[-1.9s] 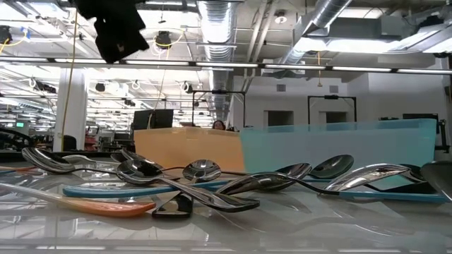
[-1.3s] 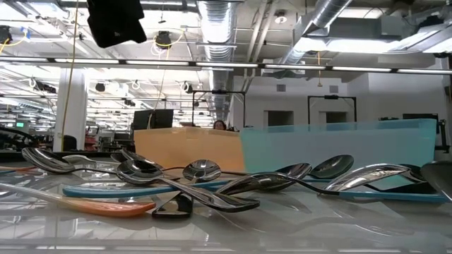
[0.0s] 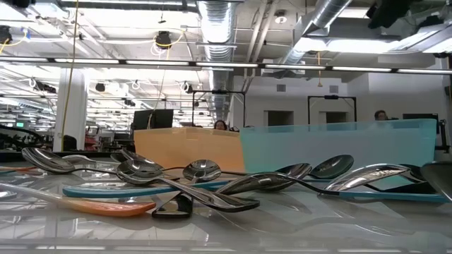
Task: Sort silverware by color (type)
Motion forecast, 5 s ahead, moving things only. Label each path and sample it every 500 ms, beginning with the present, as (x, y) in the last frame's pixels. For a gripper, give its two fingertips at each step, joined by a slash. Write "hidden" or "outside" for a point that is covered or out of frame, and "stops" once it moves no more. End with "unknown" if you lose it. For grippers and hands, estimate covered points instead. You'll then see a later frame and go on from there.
blue-handled spoon: (4, 172) (4, 172) (4, 172) (9, 163) (16, 131) hidden (174, 3) (201, 2) (213, 1) (216, 2) (235, 9)
robot's left gripper: outside outside outside outside outside outside outside outside outside outside (220, 1)/outside
robot's right gripper: (376, 18)/(370, 25) (357, 14)/(353, 21) (339, 36)/(337, 42) (335, 39)/(333, 46) (329, 29)/(326, 36) outside outside outside outside outside outside

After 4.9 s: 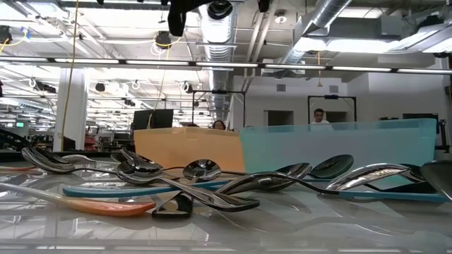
blue-handled spoon: (223, 3) (282, 35) (291, 79) (300, 122) hidden hidden hidden hidden hidden hidden hidden
robot's left gripper: outside (197, 23)/(200, 11) (182, 28)/(186, 18) (183, 30)/(187, 19) (183, 29)/(187, 18) (182, 29)/(185, 17) (141, 68)/(142, 59) (142, 55)/(143, 44) (133, 49)/(130, 38) (118, 69)/(113, 58) (115, 80)/(112, 68)
robot's right gripper: outside (274, 31)/(274, 31) (311, 97)/(311, 97) (309, 135)/(309, 135) (306, 146)/(306, 147) (302, 123)/(302, 127) (302, 47)/(302, 55) outside outside outside outside

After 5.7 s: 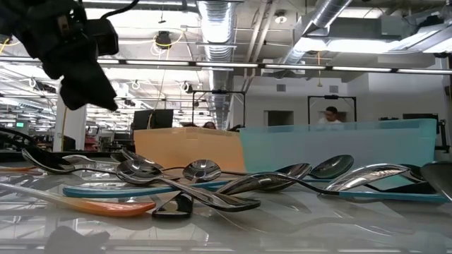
orange-handled spoon: (113, 163) (113, 163) (113, 163) (113, 163) (107, 144) (95, 95) (145, 11) (157, 8) (191, 11) (205, 14) (207, 23)
silver spoon with curved handle: (89, 167) (89, 167) (89, 167) (89, 167) (78, 169) (72, 170) stops
slender silver spoon: (168, 167) (168, 167) (168, 167) (168, 167) (180, 167) stops
robot's left gripper: (116, 107)/(115, 97) (120, 118)/(117, 111) (109, 158)/(101, 158) (108, 182)/(101, 183) (100, 173)/(100, 173) (131, 94)/(131, 94) (173, 1)/(173, 0) outside outside outside (219, 5)/(219, 5)

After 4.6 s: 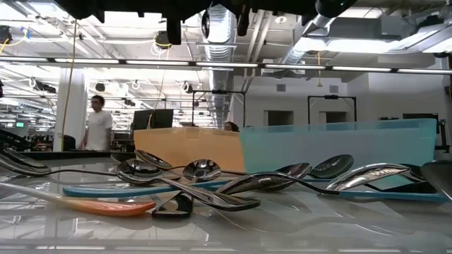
orange-handled spoon: (207, 14) (207, 25) (221, 54) (224, 83) (213, 111) (209, 133) (208, 140) (208, 141) hidden hidden hidden
robot's left gripper: outside (216, 18)/(216, 16) (170, 43)/(173, 37) (160, 44)/(163, 39) (156, 48)/(159, 43) (152, 54)/(155, 50) (150, 58)/(154, 53) (149, 60)/(153, 54) (109, 78)/(105, 69) (91, 96)/(82, 87) (96, 134)/(81, 130)
robot's right gripper: outside outside (217, 46)/(218, 46) (212, 69)/(212, 69) (192, 107)/(192, 107) (192, 140)/(192, 140) (194, 146)/(194, 145) (186, 123)/(187, 120) (218, 25)/(217, 28) outside outside

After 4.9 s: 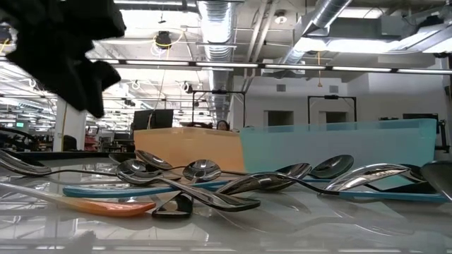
silver spoon with curved handle: (72, 170) (72, 170) (71, 142) (70, 113) (83, 66) hidden hidden hidden hidden hidden hidden
large silver spoon: (185, 188) (185, 188) (186, 194) (187, 199) stops
robot's left gripper: (99, 117)/(84, 112) (89, 171)/(70, 171) (67, 192)/(65, 192) (73, 137)/(73, 137) (149, 25)/(149, 25) outside outside outside outside outside outside

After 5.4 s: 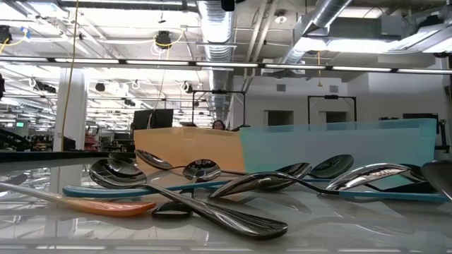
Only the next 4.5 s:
silver spoon with curved handle: hidden (272, 16) (296, 64) (308, 101) (308, 122) hidden hidden hidden hidden hidden
robot's left gripper: outside outside outside (231, 10)/(236, 3) (231, 12)/(235, 5) (228, 19)/(232, 12) (226, 21)/(231, 14) (225, 24)/(230, 17) (224, 25)/(229, 19) (223, 17)/(227, 10)
robot's right gripper: outside outside (286, 61)/(287, 61) (303, 113)/(304, 113) (307, 139)/(307, 139) (310, 150)/(310, 150) (322, 151)/(322, 151) (314, 152)/(314, 151) (315, 158)/(316, 156) (307, 108)/(309, 108)

